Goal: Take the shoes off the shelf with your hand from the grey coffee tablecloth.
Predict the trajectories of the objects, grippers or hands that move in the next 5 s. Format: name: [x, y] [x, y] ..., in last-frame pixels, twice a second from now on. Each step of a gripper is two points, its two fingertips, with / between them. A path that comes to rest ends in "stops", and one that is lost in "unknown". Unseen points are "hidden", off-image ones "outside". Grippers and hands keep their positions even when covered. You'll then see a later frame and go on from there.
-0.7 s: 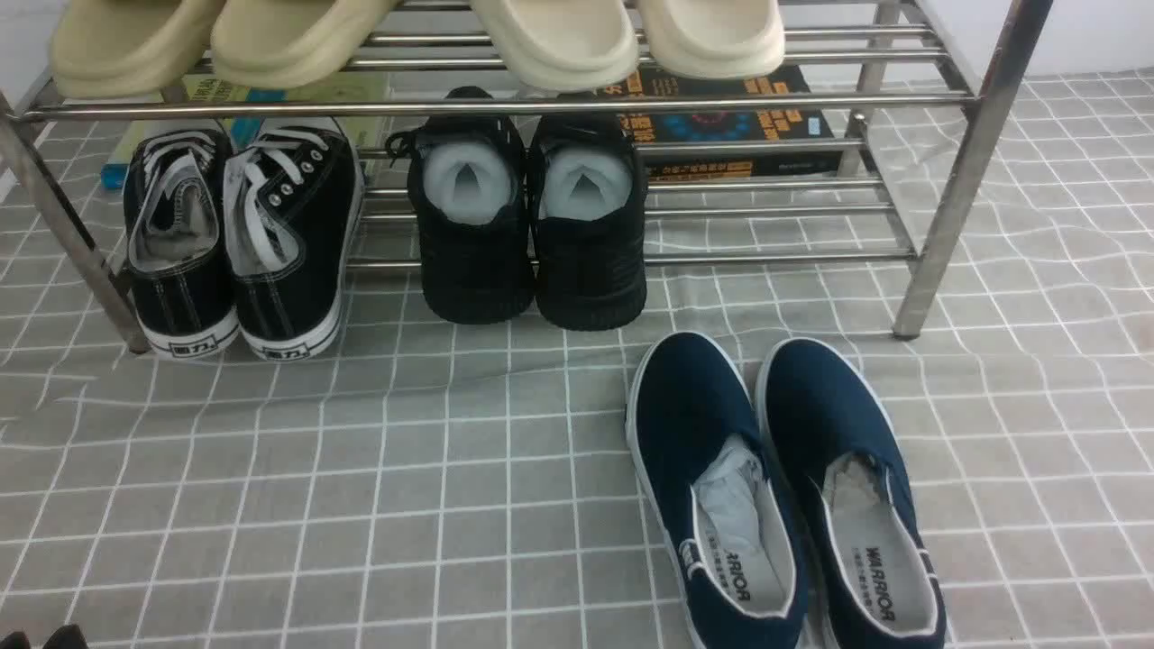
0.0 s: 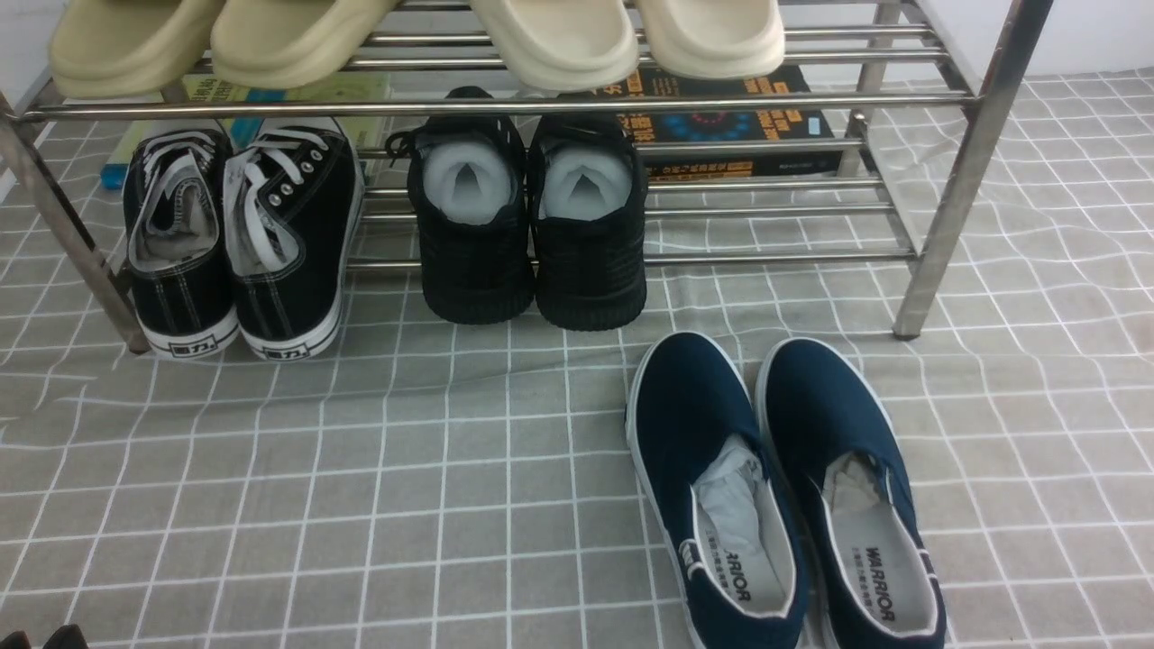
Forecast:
black canvas sneaker with white laces: [180, 238] [180, 238] [180, 238] [180, 238] [176, 255] [156, 338] [135, 422] [127, 479] [137, 494] stops
black canvas sneaker with white laces: [292, 233] [292, 233] [292, 233] [292, 233] [292, 233] [292, 233] [292, 233] [292, 233] [292, 233] [290, 236] [287, 355]
robot's left gripper: outside outside/[126, 639] [137, 588]/[137, 575] [5, 413]/[39, 388] [35, 279]/[114, 221] [91, 290]/[166, 249] [69, 338]/[72, 336] [38, 575]/[51, 569] [64, 357]/[153, 308] [246, 292]/[259, 286] [228, 466]/[230, 465]

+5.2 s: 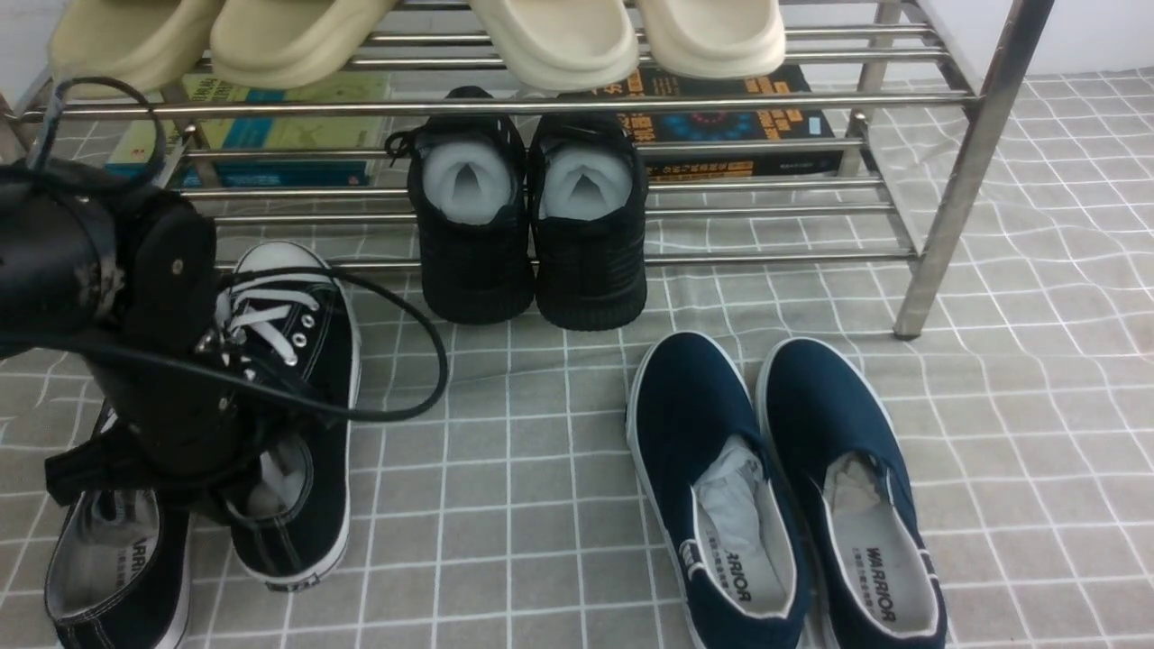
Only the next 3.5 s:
black canvas sneaker with white laces: [288, 415] [294, 471] stops
robot's left gripper: [234, 508]/[237, 507] [220, 533]/[245, 524] [101, 560]/[119, 559] [181, 559]/[182, 559] [153, 540]/[156, 540] [44, 630]/[49, 629] outside outside

